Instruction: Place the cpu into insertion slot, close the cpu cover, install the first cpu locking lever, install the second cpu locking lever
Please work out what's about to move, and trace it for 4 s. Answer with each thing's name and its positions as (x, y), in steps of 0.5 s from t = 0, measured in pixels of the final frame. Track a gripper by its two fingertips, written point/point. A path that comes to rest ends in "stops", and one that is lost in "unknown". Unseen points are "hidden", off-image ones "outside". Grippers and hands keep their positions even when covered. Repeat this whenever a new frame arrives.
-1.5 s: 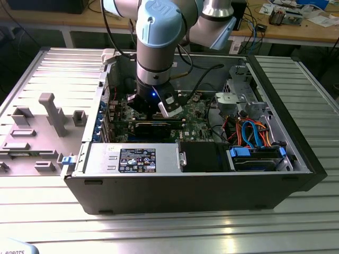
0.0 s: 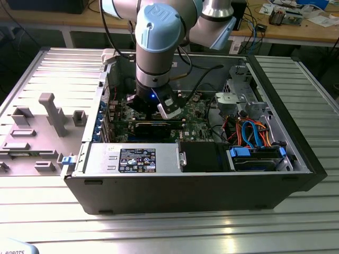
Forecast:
gripper: (149, 117)/(149, 117) (149, 116)/(149, 116) (148, 116)/(148, 116) (148, 116)/(148, 116) (148, 116)/(148, 116) (148, 116)/(148, 116) (148, 113)/(148, 113) (148, 111)/(148, 111) (148, 108)/(148, 108)

